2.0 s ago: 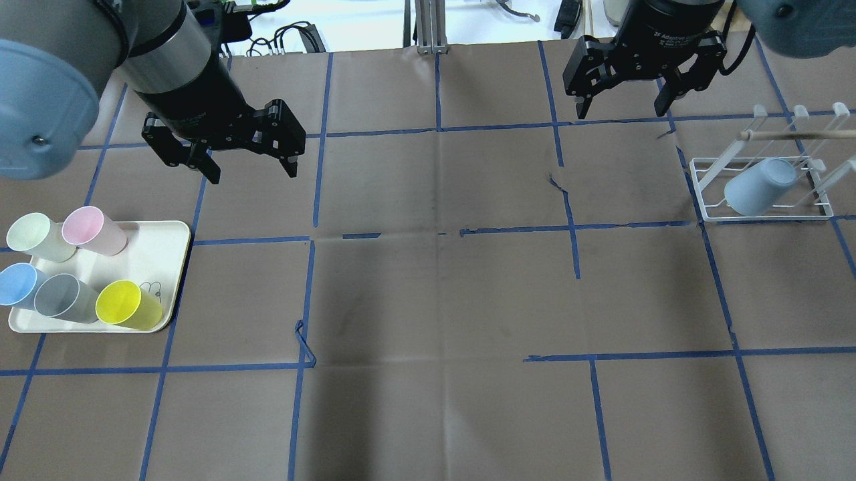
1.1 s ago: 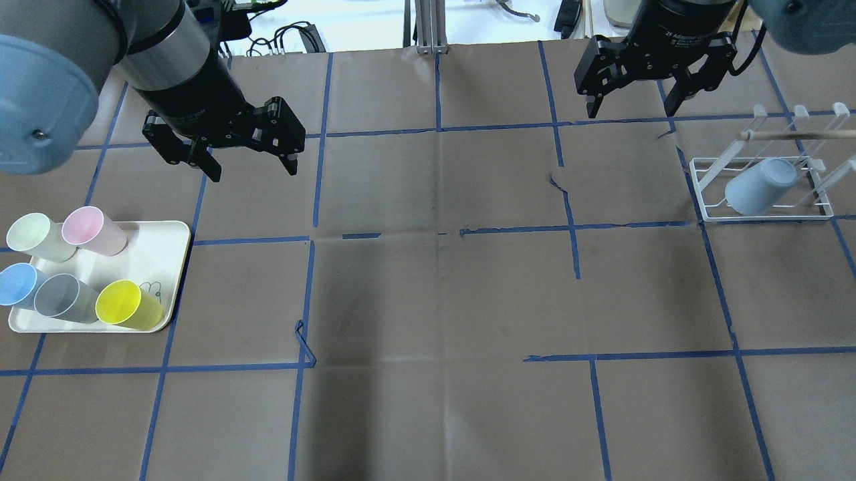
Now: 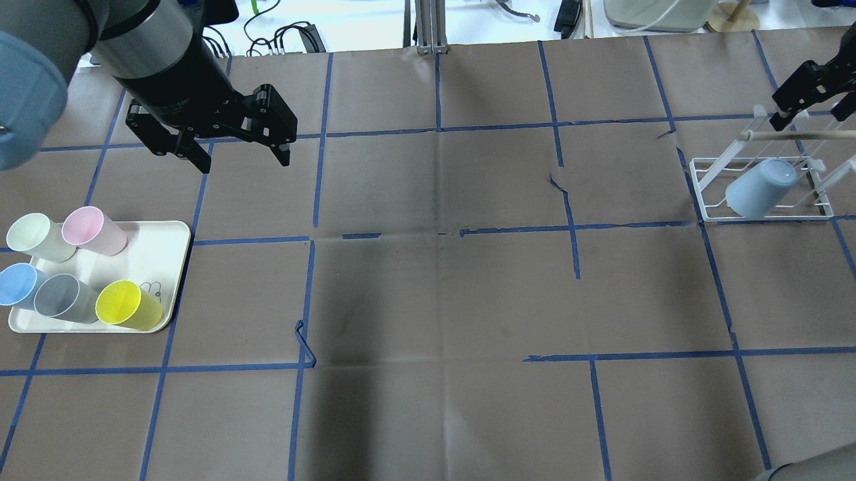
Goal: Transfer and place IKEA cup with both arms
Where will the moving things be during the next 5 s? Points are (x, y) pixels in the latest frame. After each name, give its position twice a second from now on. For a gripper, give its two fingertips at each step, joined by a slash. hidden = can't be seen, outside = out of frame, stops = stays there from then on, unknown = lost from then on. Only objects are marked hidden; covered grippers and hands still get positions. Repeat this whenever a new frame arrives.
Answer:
light blue cup: (761, 187) (761, 187) (761, 187) (762, 188) (763, 188) (770, 186) (788, 167) (806, 146) (762, 129) (647, 121) (538, 102)
robot's left gripper: (212, 167)/(283, 159) (211, 165)/(283, 158) (210, 164)/(282, 157) (209, 164)/(281, 157) (210, 164)/(282, 156) (216, 169)/(288, 161) (231, 175)/(302, 167) (233, 182)/(302, 176) (213, 187)/(278, 184) (215, 216)/(264, 201) (227, 219)/(242, 199)
robot's right gripper: (778, 124)/(835, 115) (762, 155)/(815, 146) (744, 183)/(794, 175) (739, 190)/(789, 182) (743, 183)/(789, 175) (755, 179)/(791, 172) (770, 159)/(809, 151) (789, 136)/(830, 128) (754, 113)/(789, 115) (637, 97)/(655, 126) (523, 57)/(531, 107)

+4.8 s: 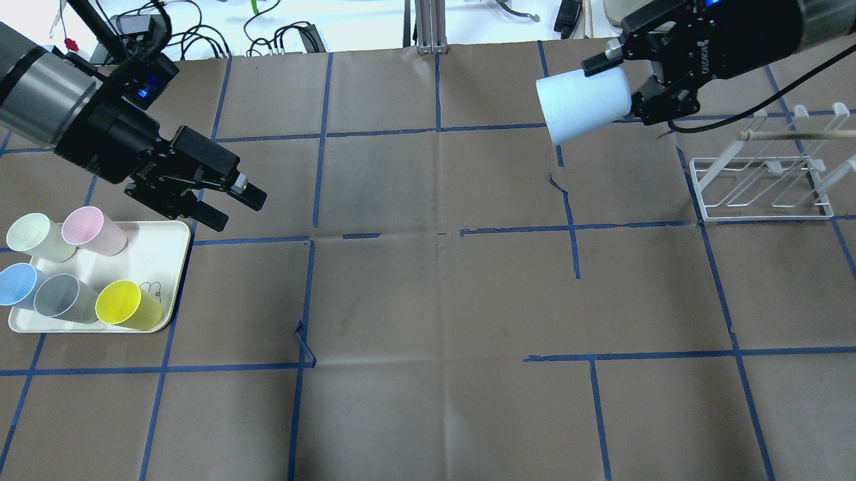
light blue cup: (583, 103) (492, 101) (416, 102) (413, 107) (412, 106) (412, 106) (411, 106) (410, 106) (409, 108) (408, 111) (398, 123)
robot's left gripper: (226, 223)/(261, 204) (233, 199)/(228, 172) (257, 158)/(236, 108) (306, 141)/(289, 77) (345, 134)/(341, 68) (364, 129)/(365, 65) (365, 114)/(367, 51) (383, 112)/(388, 63) (395, 98)/(396, 90) stops
robot's right gripper: (579, 72)/(591, 114) (473, 56)/(478, 107) (424, 75)/(428, 123) (421, 80)/(425, 127) (421, 80)/(424, 127) (420, 79)/(424, 127) (419, 79)/(423, 126) (418, 79)/(423, 126) (418, 79)/(422, 127) (421, 70)/(426, 127) (440, 54)/(445, 123)

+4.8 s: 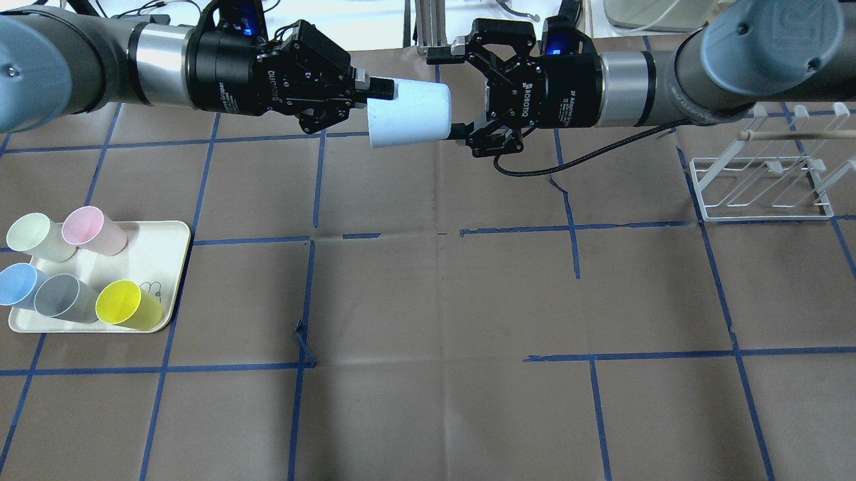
light blue cup: (408, 112) (388, 134) (369, 156) (319, 198) (253, 198) (199, 206) (152, 223) (141, 234) (141, 243) (141, 253) (139, 251)
robot's left gripper: (394, 95)/(394, 92) (384, 88)/(384, 86) (361, 126)/(361, 124) (320, 184)/(321, 183) (263, 185)/(265, 185) (196, 194)/(198, 193) (157, 215)/(159, 215) (156, 231)/(158, 231) (153, 242)/(156, 242) (150, 243)/(161, 242) (135, 235)/(167, 233)
robot's right gripper: (427, 59)/(432, 128) (479, 64)/(485, 128) (537, 85)/(562, 131) (566, 96)/(618, 113) (586, 106)/(654, 99) (594, 103)/(663, 96) stops

